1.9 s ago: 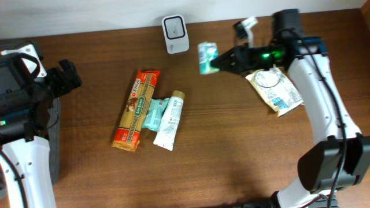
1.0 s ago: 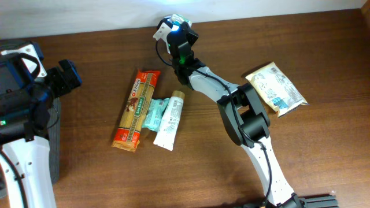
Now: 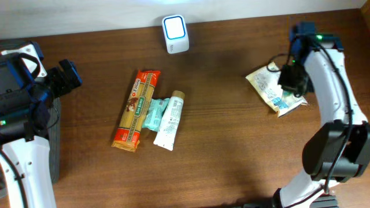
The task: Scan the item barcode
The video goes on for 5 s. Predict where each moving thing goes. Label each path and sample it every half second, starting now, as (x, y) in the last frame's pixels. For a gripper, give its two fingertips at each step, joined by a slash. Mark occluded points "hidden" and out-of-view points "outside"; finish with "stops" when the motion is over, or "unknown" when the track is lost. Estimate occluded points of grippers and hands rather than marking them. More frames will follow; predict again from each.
small teal tissue pack: (288, 91) (296, 112) (299, 120) (299, 120) (299, 120) (299, 120) hidden (299, 120) stops
white tube with gold cap: (170, 120) (170, 120) (170, 120) (185, 120) (190, 121) (191, 118) (194, 90) (184, 29) (188, 21) (183, 36) (263, 97)
right gripper: (284, 88)/(295, 94) (210, 111)/(216, 103) (174, 120)/(180, 108) (180, 119)/(191, 115) (189, 117)/(194, 108) (189, 126)/(195, 114) (194, 109)/(198, 104) (182, 53)/(188, 49) (187, 28)/(199, 29) (184, 39)/(195, 42) (258, 102)/(269, 106)

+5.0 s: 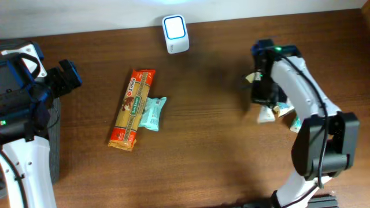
white tube with gold cap: (263, 97) (275, 107) (277, 109) stops
teal wipes packet: (151, 113) (151, 113) (166, 125) (180, 134) (181, 130) (179, 123) (177, 116) (183, 92) (190, 81) (196, 74) (221, 86)
right gripper: (258, 102)/(269, 106) (172, 109)/(176, 100) (166, 122)/(174, 117) (167, 149)/(180, 140) (173, 144)/(184, 135) (178, 127)/(186, 120) (183, 110)/(188, 105) (196, 85)/(199, 81) (201, 79)/(204, 74) (203, 78)/(207, 71) (205, 78)/(206, 70)

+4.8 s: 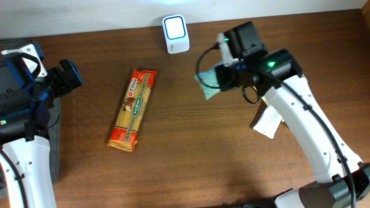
teal wipes packet: (212, 81) (238, 96) (247, 102) stops
orange spaghetti pack: (132, 110) (132, 110) (132, 110) (165, 114) (190, 119) (179, 125) (183, 121) (187, 117) (191, 115) (189, 110) (182, 92)
right gripper: (216, 81)/(218, 73) (182, 74)/(182, 65) (139, 97)/(145, 86) (160, 106)/(170, 99) (179, 112)/(193, 109) (169, 124)/(186, 117) (175, 115)/(188, 106) (182, 105)/(190, 96) (190, 106)/(194, 96) (190, 108)/(193, 100) (184, 97)/(187, 92)

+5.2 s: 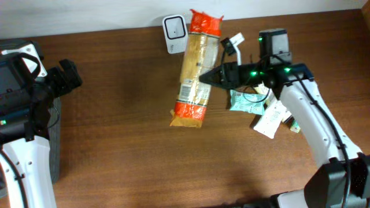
orange spaghetti pack: (197, 69) (177, 43) (182, 41) (227, 77) (264, 106) (267, 107) stops
left gripper: (65, 60)/(72, 62) (65, 60)/(72, 62) (65, 60)/(72, 62) (65, 60)/(72, 62) (65, 60)/(72, 62) (65, 60)/(72, 62) (65, 60)/(72, 62) (78, 81)/(84, 82) (92, 122)/(111, 121) (86, 136)/(123, 135) (86, 136)/(123, 135)
right gripper: (199, 80)/(203, 76) (184, 46)/(189, 47) (190, 40)/(197, 44) (228, 75)/(239, 79) (260, 103)/(276, 107) (266, 106)/(298, 105) (261, 114)/(296, 111) (254, 121)/(286, 118) stops

